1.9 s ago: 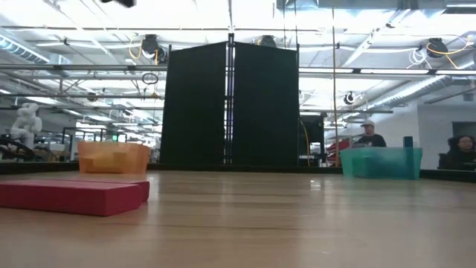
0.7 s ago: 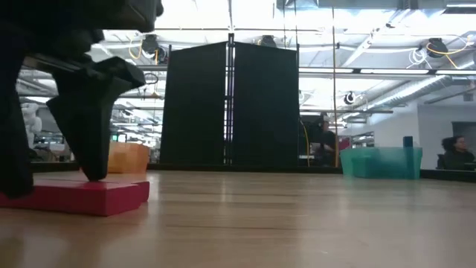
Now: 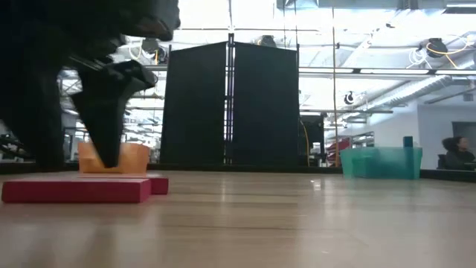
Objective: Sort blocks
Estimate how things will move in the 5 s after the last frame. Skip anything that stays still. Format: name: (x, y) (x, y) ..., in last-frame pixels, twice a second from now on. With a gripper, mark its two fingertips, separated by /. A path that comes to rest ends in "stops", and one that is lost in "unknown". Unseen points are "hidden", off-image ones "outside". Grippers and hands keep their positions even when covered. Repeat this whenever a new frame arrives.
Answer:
red rectangular block: (76, 190) (76, 190) (84, 190) (107, 190) (138, 191) (138, 191) (138, 191) (138, 192) (158, 154) (206, 57) hidden
red rectangular block: (121, 184) (121, 184) (111, 172) (115, 154) (194, 181) (198, 184) stops
robot's left gripper: (116, 166)/(69, 171) (92, 167)/(49, 177) (54, 183)/outside (87, 175)/(64, 190) (127, 174)/(100, 187) (145, 159)/(102, 171) (165, 154)/(116, 159) (152, 196)/(95, 208) (136, 214)/(115, 221) (207, 82)/(204, 78) outside

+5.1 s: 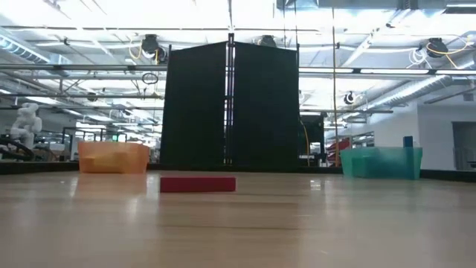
robot's left gripper: outside outside outside outside outside outside outside outside outside outside (197, 19)/outside

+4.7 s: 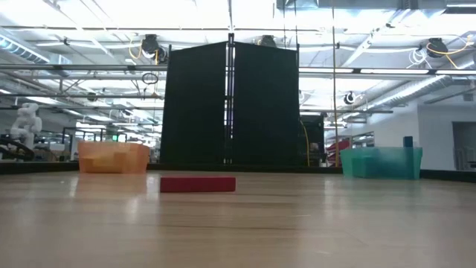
robot's left gripper: outside (200, 63)/(211, 50) (190, 156)/(197, 156) (201, 163)/(209, 161) (190, 207)/(194, 217) (206, 187)/(208, 189) outside outside outside outside outside
robot's right gripper: outside outside outside outside outside outside outside/(410, 4) outside outside outside outside

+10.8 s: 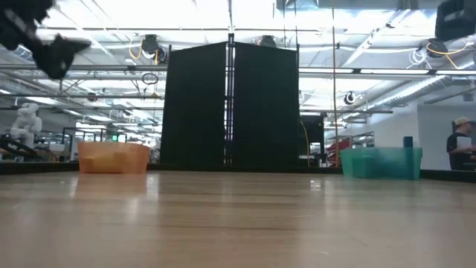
robot's left gripper: (86, 40)/outside (83, 73)/(47, 38) (40, 39)/outside (39, 29)/outside (107, 61)/(66, 36) (115, 69)/(83, 41) stops
robot's right gripper: outside (471, 9)/(421, 32) (453, 24)/(410, 40) (428, 38)/(395, 48) (411, 53)/(383, 61) (409, 65)/(380, 79) (411, 61)/(382, 81) stops

